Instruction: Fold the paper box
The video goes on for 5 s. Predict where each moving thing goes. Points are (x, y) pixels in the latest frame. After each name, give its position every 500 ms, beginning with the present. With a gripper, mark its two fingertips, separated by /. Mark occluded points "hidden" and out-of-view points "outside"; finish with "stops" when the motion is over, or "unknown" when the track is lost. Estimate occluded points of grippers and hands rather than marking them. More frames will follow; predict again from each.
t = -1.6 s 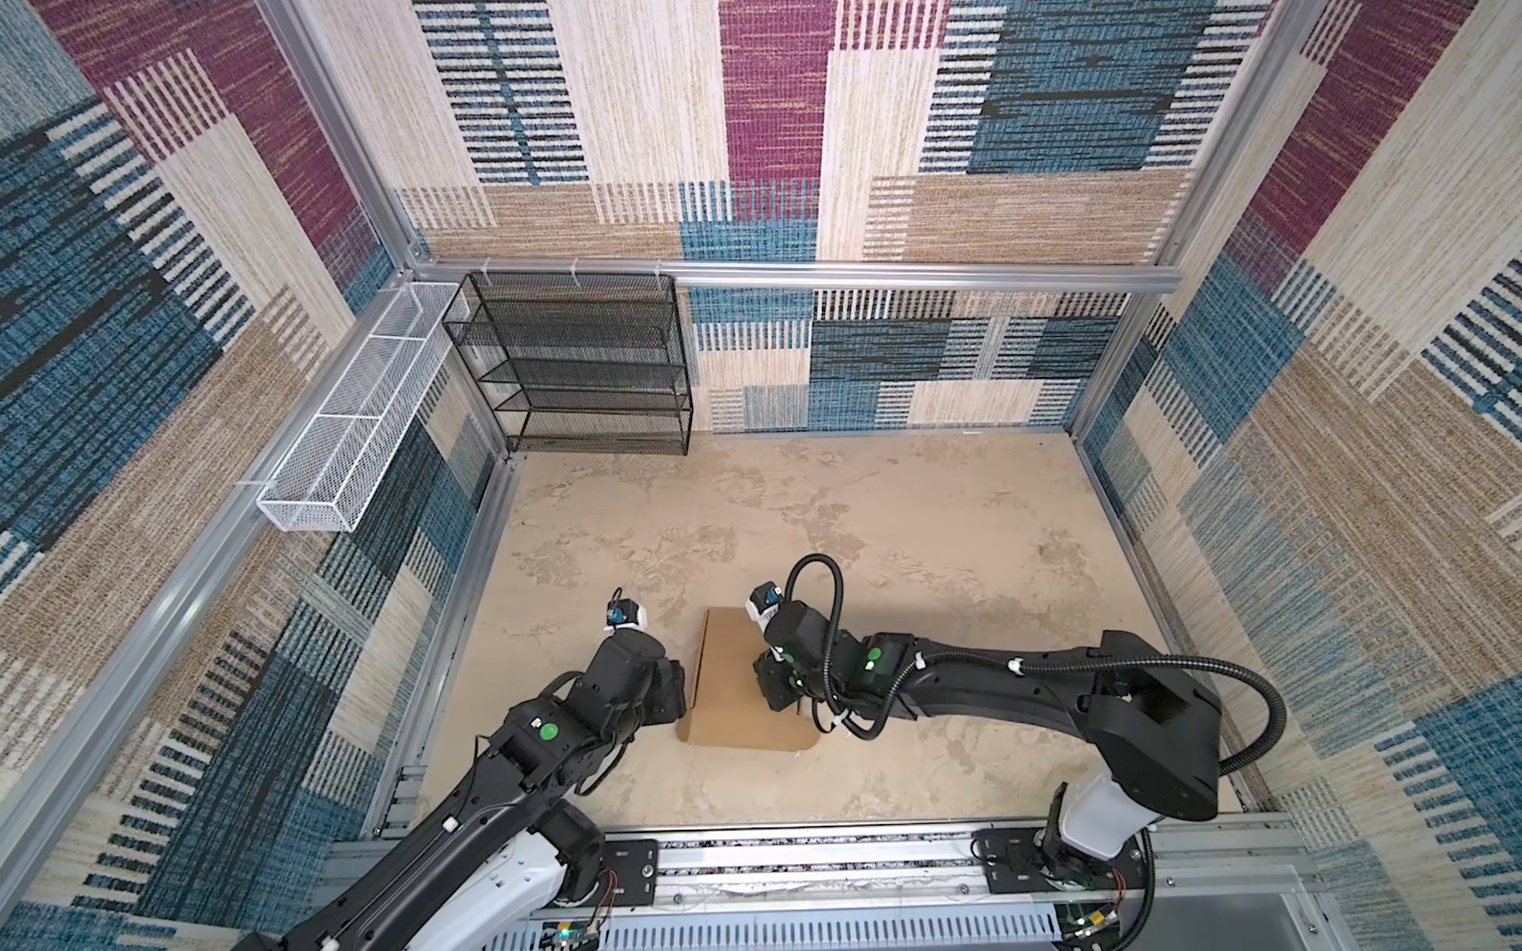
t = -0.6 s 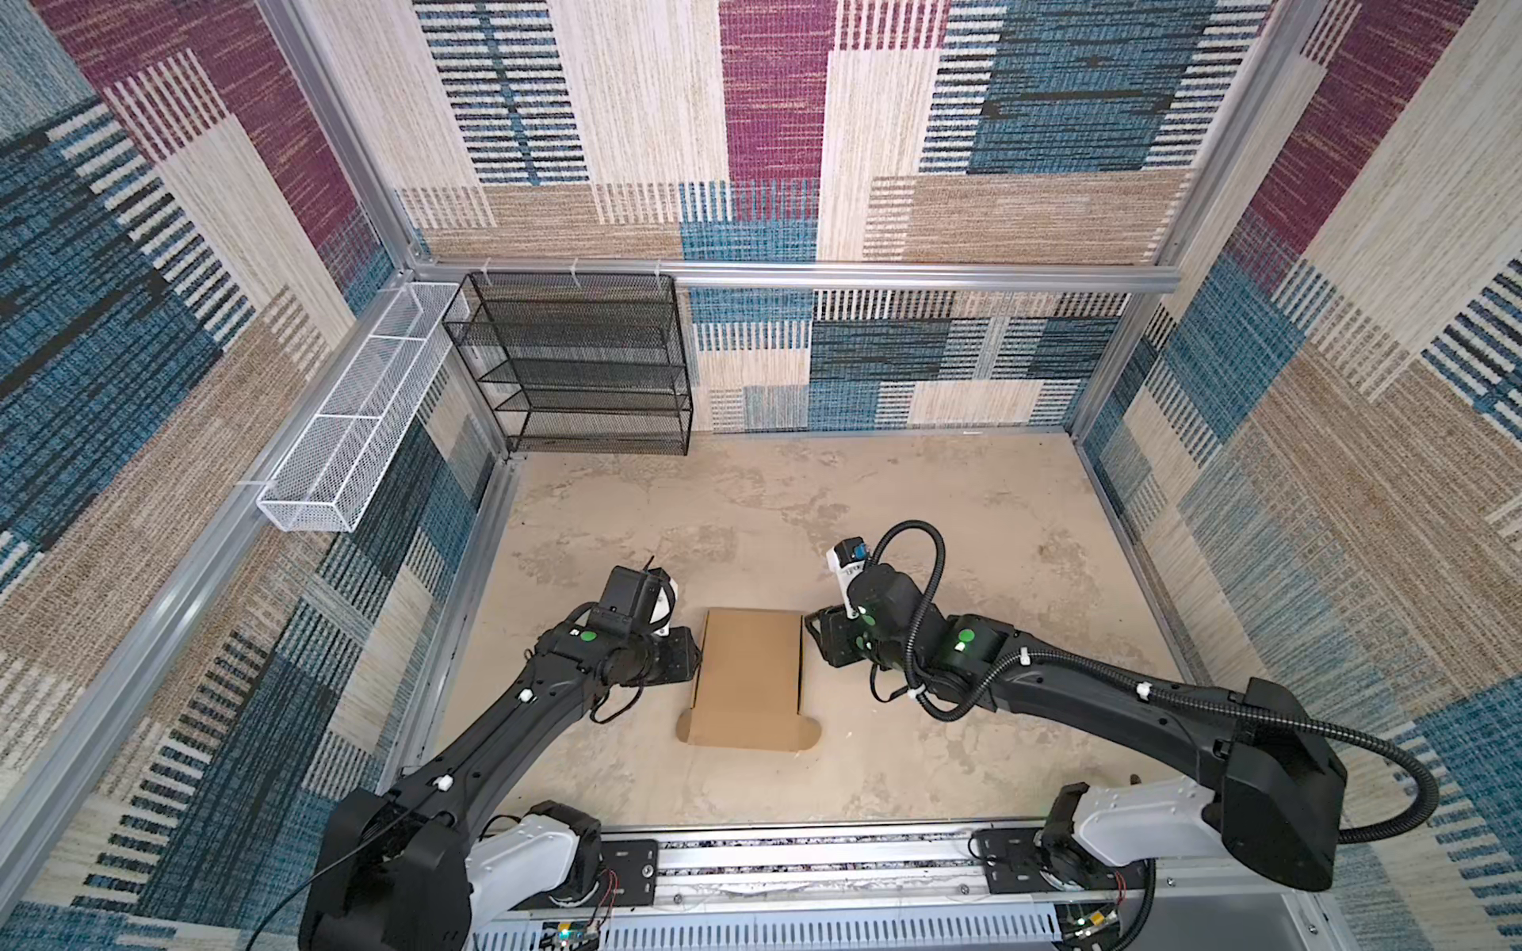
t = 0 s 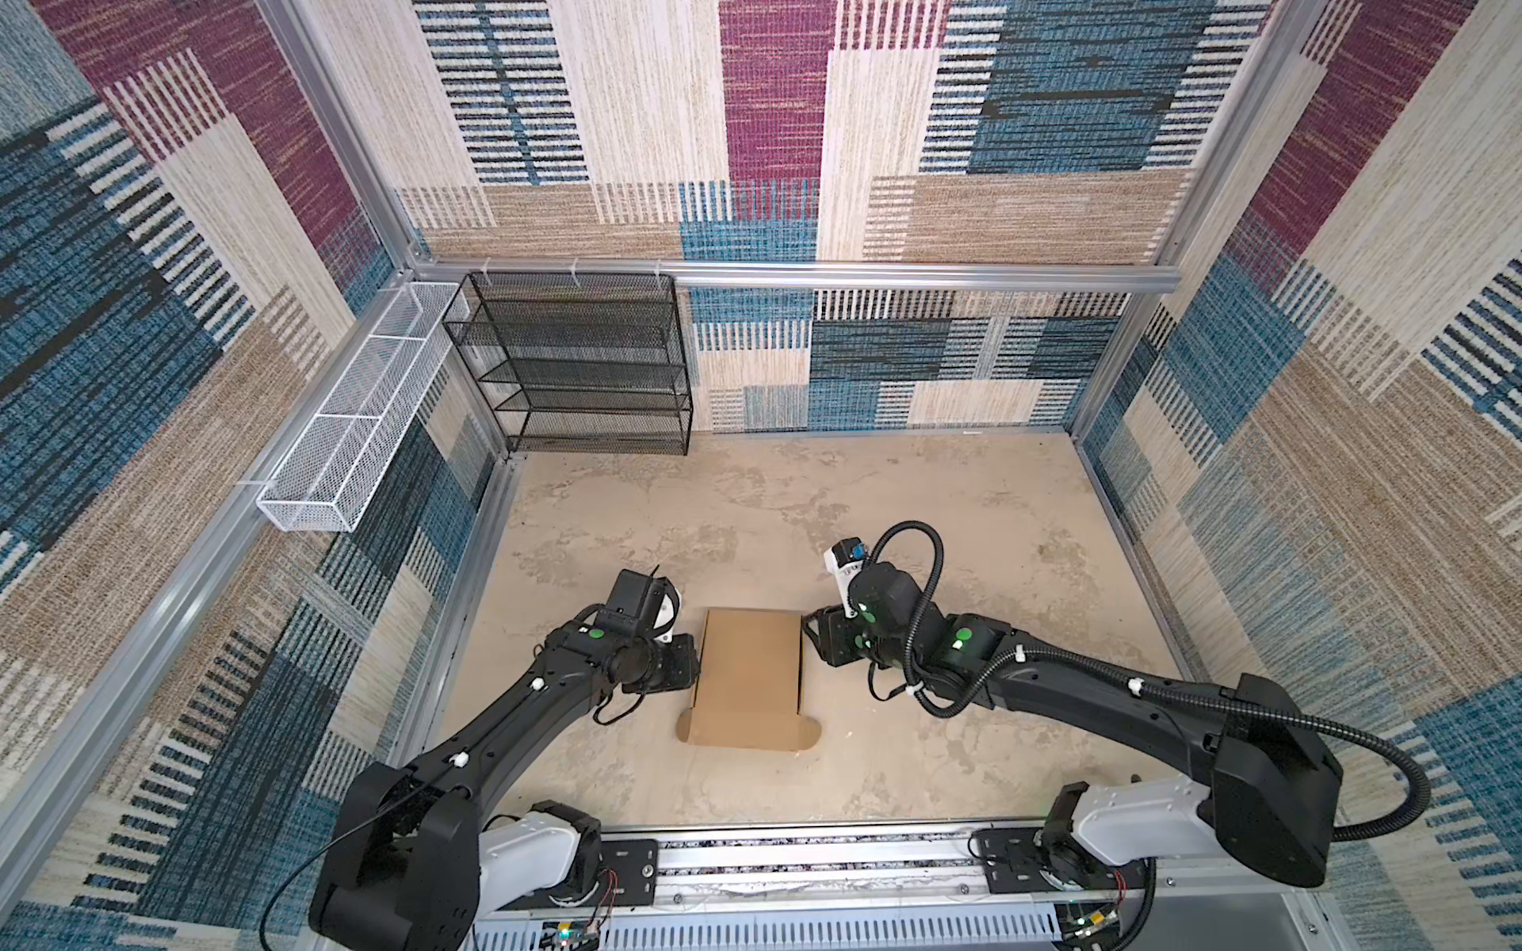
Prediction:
brown cardboard box: (749, 680) (748, 676) (747, 672) (747, 670) (754, 659) (752, 654) (754, 649) (759, 644) (765, 640) stops
robot's left gripper: (686, 671)/(699, 669) (687, 678)/(698, 676) (691, 679)/(693, 678) (692, 676)/(694, 676) (698, 665)/(700, 665) (696, 659)/(698, 659) (696, 656)/(698, 655) (700, 650)/(702, 649) (710, 644)/(712, 644) stops
robot's right gripper: (804, 623)/(828, 616) (806, 625)/(831, 620) (802, 647)/(840, 640) (786, 652)/(827, 656) (776, 644)/(808, 654) (772, 633)/(803, 646) (783, 629)/(816, 641) (766, 616)/(796, 628) (757, 610)/(785, 623) stops

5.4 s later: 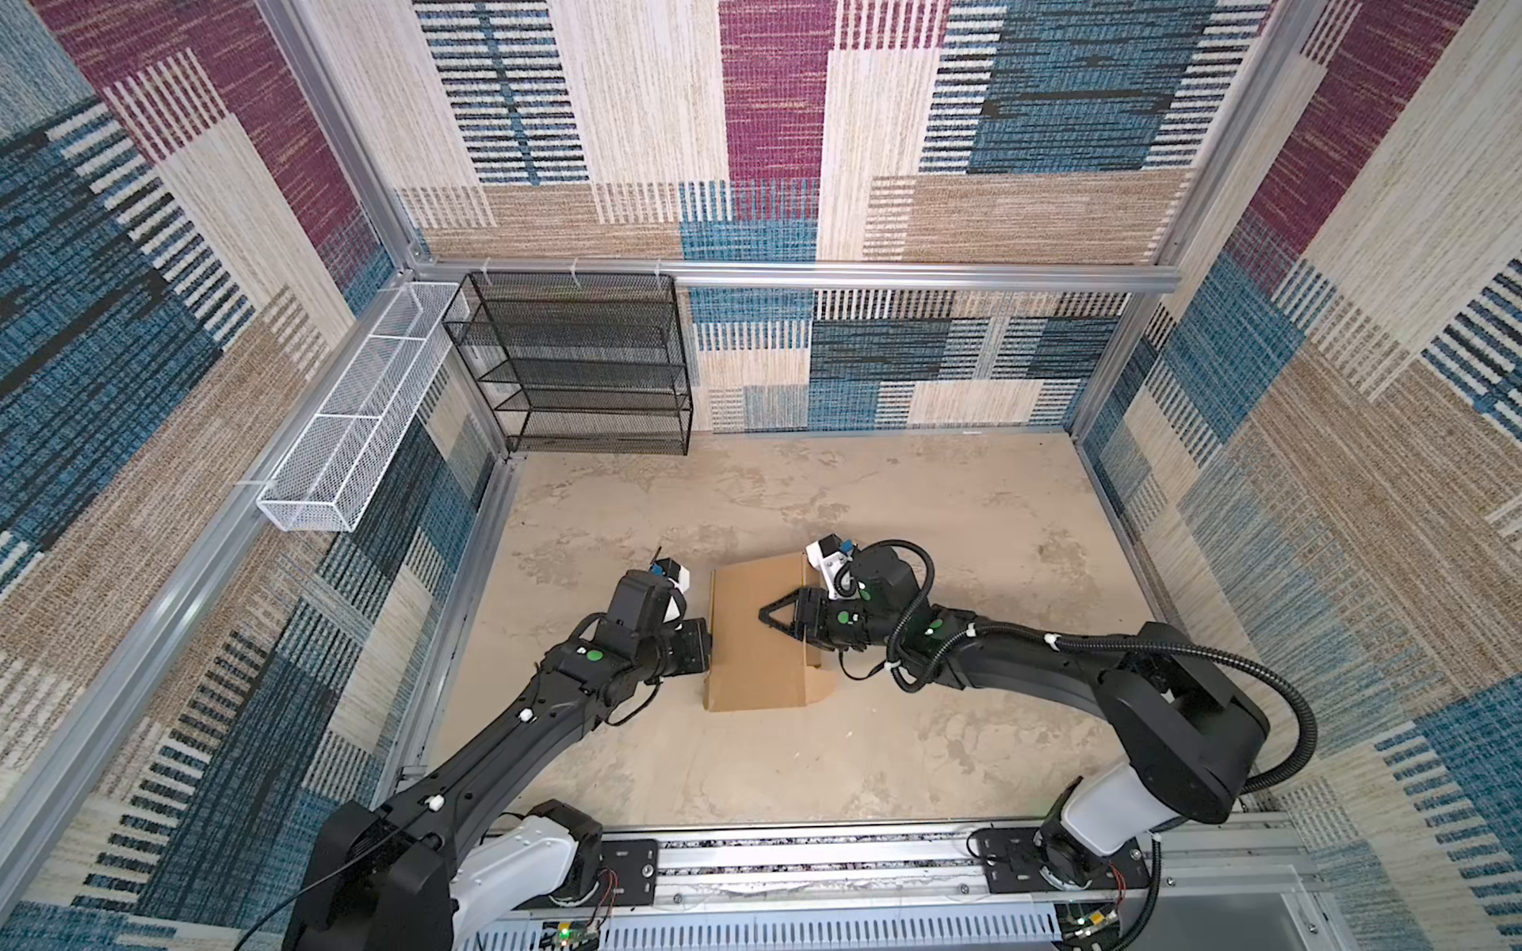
brown cardboard box: (763, 632) (763, 632) (773, 618) (803, 589) (829, 566) (829, 563) (828, 560) stops
robot's left gripper: (710, 642)/(714, 641) (701, 637)/(715, 635) (657, 605)/(696, 600) (680, 564)/(719, 554) (744, 547)/(764, 540) (774, 543)/(781, 545) (807, 552)/(814, 558) (815, 543)/(822, 547) (818, 539)/(821, 540) stops
robot's right gripper: (760, 615)/(777, 622) (760, 614)/(777, 621) (775, 598)/(791, 605) (827, 546)/(836, 552) (831, 544)/(833, 548) (831, 543)/(831, 545) stops

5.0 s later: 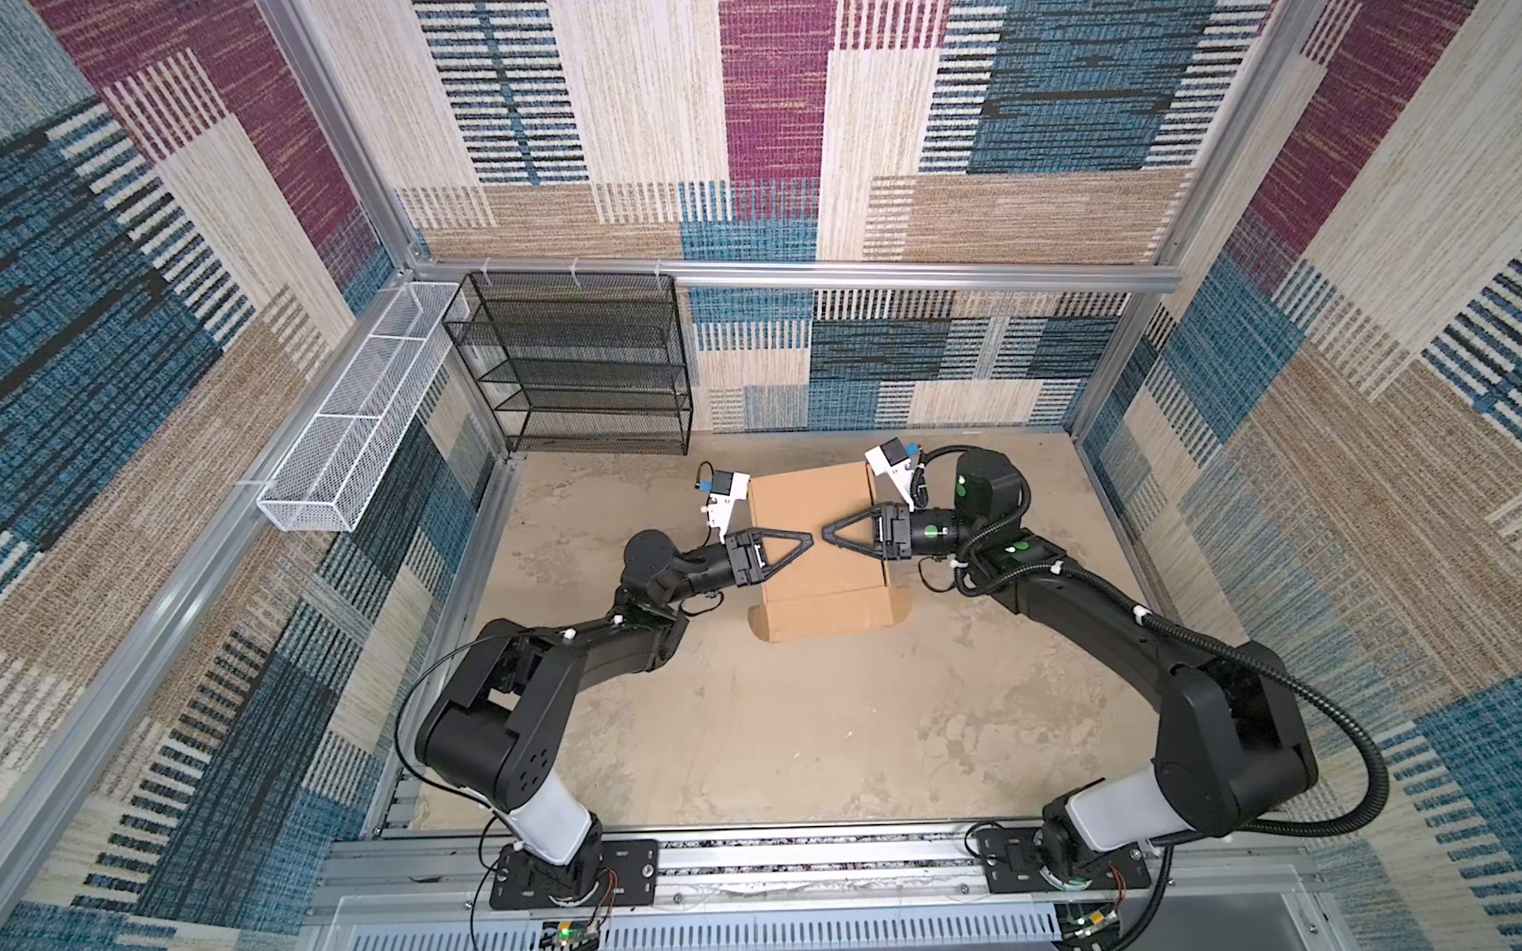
brown cardboard box: (821, 554) (787, 533) (764, 516) (756, 533) (756, 580) (754, 554) stops
robot's left gripper: (809, 539)/(810, 539) (771, 522)/(773, 517) (746, 516)/(751, 495) (739, 553)/(748, 522) (735, 580)/(754, 549) (742, 554)/(759, 525) stops
robot's right gripper: (824, 533)/(828, 535) (866, 499)/(881, 496) (890, 487)/(923, 467) (890, 528)/(925, 501) (843, 587)/(874, 551) (825, 641)/(859, 591) (811, 638)/(846, 581) (791, 621)/(826, 562) (769, 621)/(799, 561) (755, 623)/(785, 563) (761, 610)/(790, 560)

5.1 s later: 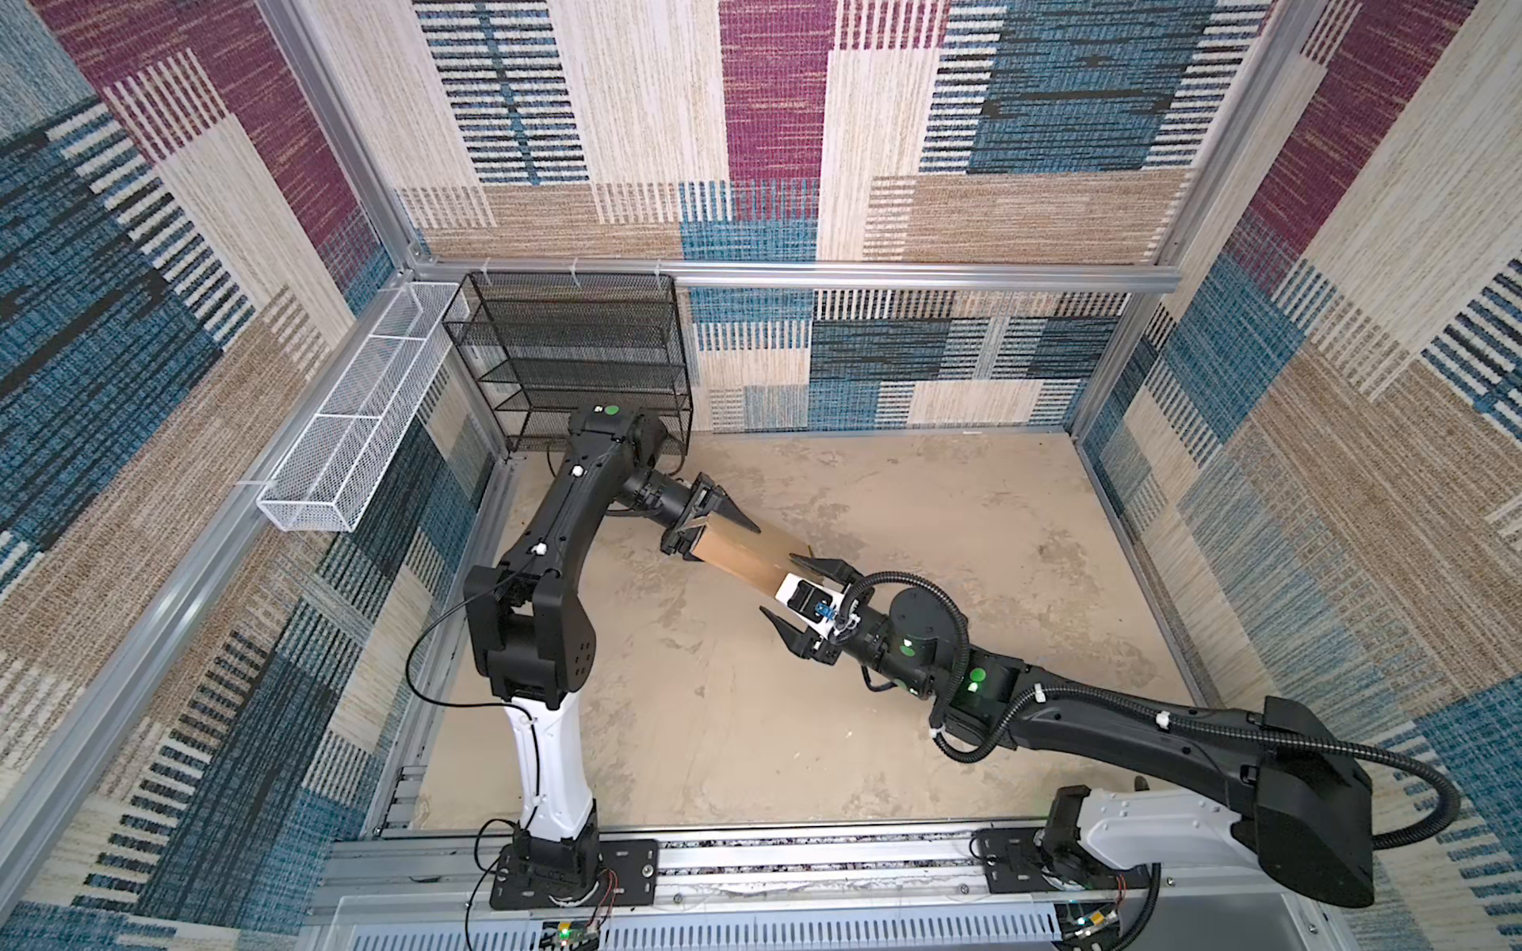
brown cardboard box: (756, 559) (756, 559) (754, 561) (757, 566) (754, 566) (755, 565) (757, 562) (759, 559) (759, 552) (763, 573) (749, 596)
robot's left gripper: (740, 562)/(759, 532) (740, 562)/(758, 532) (740, 564)/(758, 533) (742, 568)/(761, 537) (742, 568)/(761, 537) (742, 567)/(761, 537) (745, 564)/(763, 534) (745, 563)/(766, 528) (733, 571)/(768, 510) (599, 519)/(632, 464) (536, 532)/(580, 480)
robot's right gripper: (763, 608)/(791, 558) (768, 614)/(798, 562) (770, 620)/(799, 564) (761, 620)/(788, 564) (761, 603)/(782, 563) (762, 601)/(780, 564) (763, 598)/(781, 563) (765, 596)/(784, 560) (767, 600)/(786, 564) (773, 615)/(790, 579) (758, 639)/(770, 602)

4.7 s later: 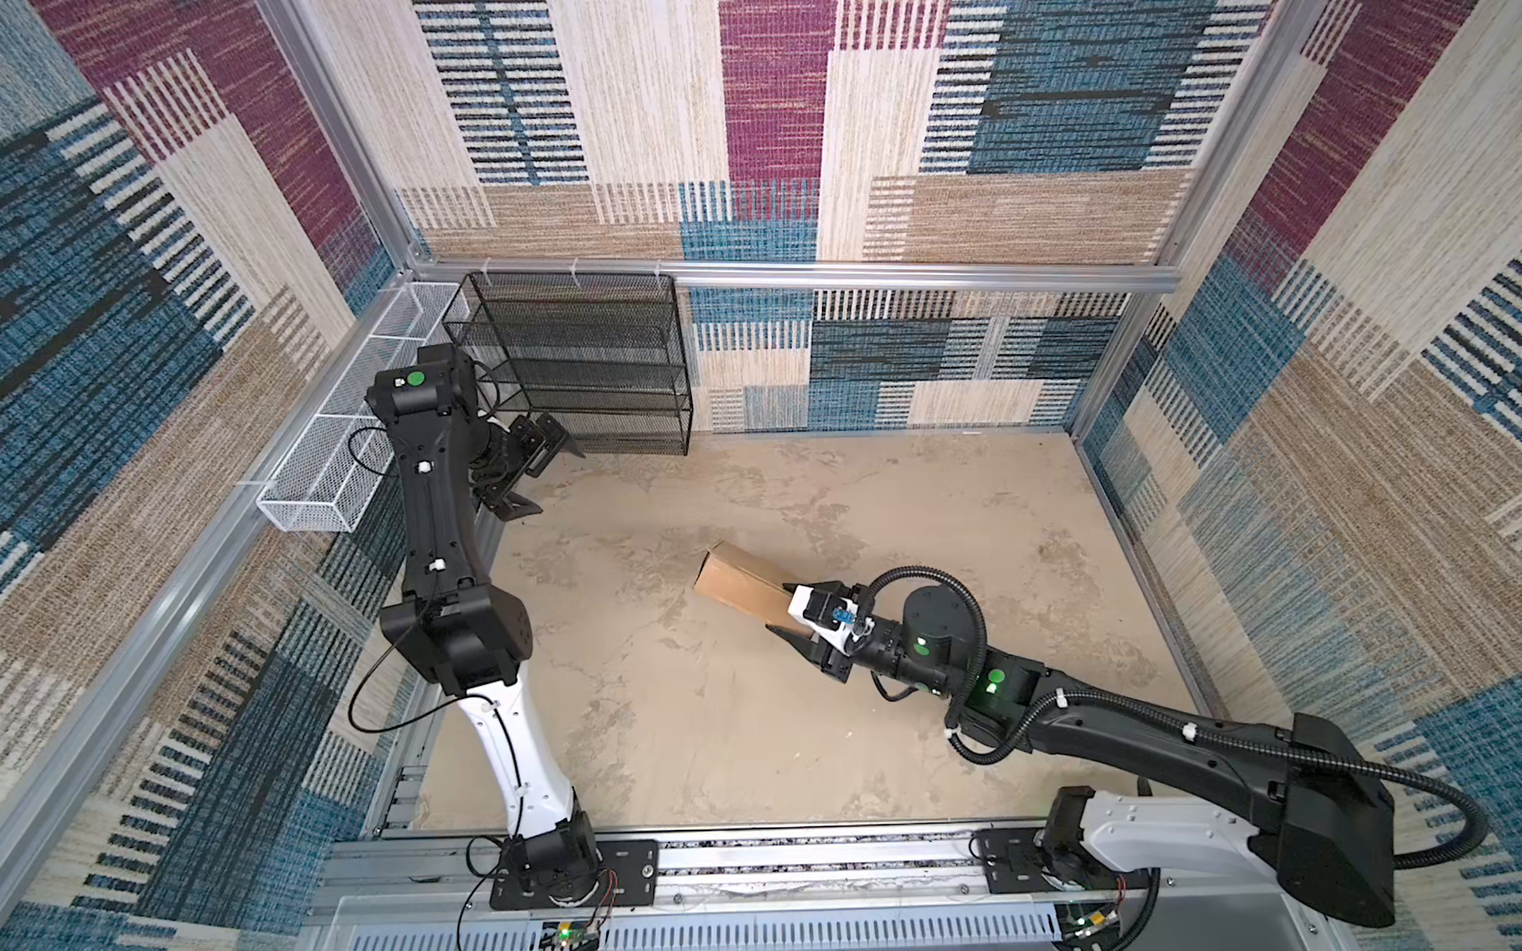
brown cardboard box: (754, 587) (746, 604) (747, 615) (749, 623) (751, 623) stops
robot's left gripper: (543, 507)/(583, 456) (538, 557)/(585, 511) (592, 582)/(641, 568) (632, 578)/(678, 584) (667, 604)/(695, 614) (678, 598)/(699, 607) (699, 603)/(710, 608) (693, 593)/(702, 597) stops
robot's right gripper: (768, 626)/(783, 589) (758, 639)/(768, 603) (758, 634)/(765, 601) (767, 647)/(773, 614) stops

